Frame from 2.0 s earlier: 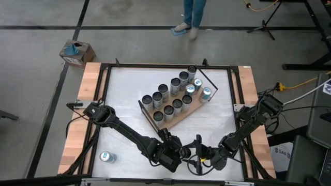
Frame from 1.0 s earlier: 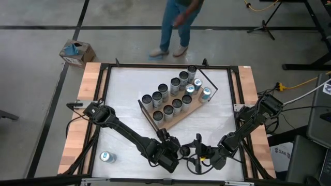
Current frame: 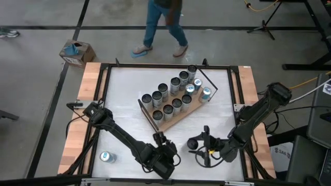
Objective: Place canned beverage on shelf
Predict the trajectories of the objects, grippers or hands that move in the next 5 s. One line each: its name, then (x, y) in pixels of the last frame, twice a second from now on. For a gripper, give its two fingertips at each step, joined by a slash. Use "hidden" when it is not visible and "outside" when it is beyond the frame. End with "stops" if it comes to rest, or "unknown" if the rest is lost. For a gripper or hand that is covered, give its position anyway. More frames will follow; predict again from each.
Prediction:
gray can with black lid: (191, 144) (199, 123) (200, 105) (198, 98) (196, 97) (194, 99) (194, 100) stops
robot's left gripper: (171, 141)/(175, 152) (171, 139)/(173, 151) (174, 111)/(175, 123) (173, 102)/(173, 114) (172, 103)/(172, 116) (171, 105)/(172, 118) (170, 106)/(171, 119) (170, 109)/(171, 122) (169, 112)/(170, 125) (169, 112)/(170, 125) (152, 122)/(156, 134)
robot's right gripper: (188, 150)/(189, 140) (198, 128)/(200, 118) (197, 105)/(201, 98) (195, 98)/(200, 91) (192, 98)/(197, 91) (191, 100)/(196, 94) (190, 101)/(195, 95) (188, 102)/(193, 95) (188, 103)/(193, 95) (191, 101)/(196, 93) (198, 96)/(202, 88)

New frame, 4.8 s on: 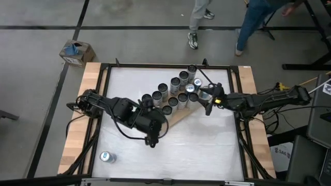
robot's left gripper: (160, 117)/(162, 130) (144, 137)/(149, 149) (126, 157)/(134, 167) (107, 165)/(116, 173) (99, 163)/(110, 168) (98, 158)/(109, 163) (98, 155)/(109, 159) (101, 155)/(111, 159) (107, 152)/(117, 156) (111, 152)/(118, 154) (131, 149)/(137, 154)
robot's right gripper: (195, 98)/(200, 90) (200, 97)/(203, 88) (200, 110)/(198, 100) stops

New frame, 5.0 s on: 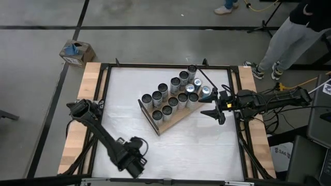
blue and silver can: hidden (154, 154) (179, 153) (189, 141) (190, 134) (188, 137) (185, 148) (178, 150) (169, 150) (163, 150) (163, 150)
robot's left gripper: (131, 149)/(137, 154) (152, 152)/(157, 158) (174, 147)/(177, 154) (186, 137)/(189, 144) (185, 126)/(188, 133) (186, 130)/(189, 137) (182, 141)/(184, 149) (177, 145)/(178, 153) (168, 149)/(169, 158) (162, 145)/(164, 153) (162, 144)/(164, 153)
robot's right gripper: (200, 112)/(198, 102) (200, 112)/(198, 102) (200, 113)/(198, 103) (208, 107)/(206, 97) (212, 103)/(210, 94) (210, 104)/(208, 95) (209, 106)/(207, 96) stops

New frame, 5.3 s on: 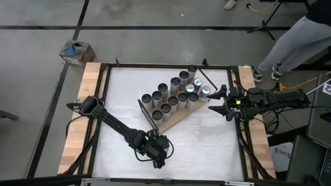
robot's left gripper: (163, 144)/(165, 154) (163, 144)/(166, 155) (164, 141)/(167, 152) (163, 136)/(165, 148) (148, 120)/(150, 132) (140, 109)/(142, 121) (135, 99)/(134, 111) (128, 98)/(127, 109) (127, 101)/(125, 111) stops
robot's right gripper: (208, 107)/(207, 97) (208, 107)/(207, 97) (205, 108)/(204, 98) (201, 110)/(200, 101) (201, 110)/(200, 101) (201, 112)/(200, 100) (193, 107)/(192, 97) (183, 121)/(184, 110) (176, 136)/(180, 124) (170, 150)/(176, 137) (168, 155)/(175, 142)

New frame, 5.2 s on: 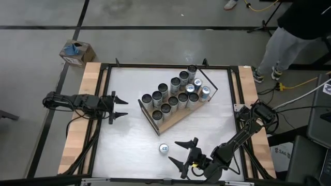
robot's right gripper: (169, 155)/(175, 142) (169, 155)/(175, 142) (169, 155)/(175, 141) (168, 158)/(173, 144) (168, 158)/(174, 144) (169, 155)/(175, 141) (167, 156)/(173, 144) (162, 161)/(169, 148) (163, 157)/(171, 145) (159, 155)/(167, 142) (157, 152)/(164, 140)

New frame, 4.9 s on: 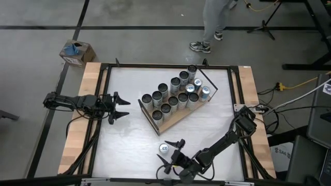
blue and silver can: (163, 150) (163, 150) (163, 150) (164, 150) (166, 148) (174, 143) (187, 138) (199, 132) (206, 128) (209, 124) (212, 121)
robot's right gripper: (157, 153)/(165, 141) (156, 150)/(164, 139) (156, 150)/(164, 139) (157, 149)/(164, 139) (159, 146)/(164, 139) (164, 147)/(168, 140) (180, 139)/(186, 132) (193, 135)/(199, 128) (207, 122)/(212, 115) (211, 115)/(215, 108) (207, 122)/(211, 115)

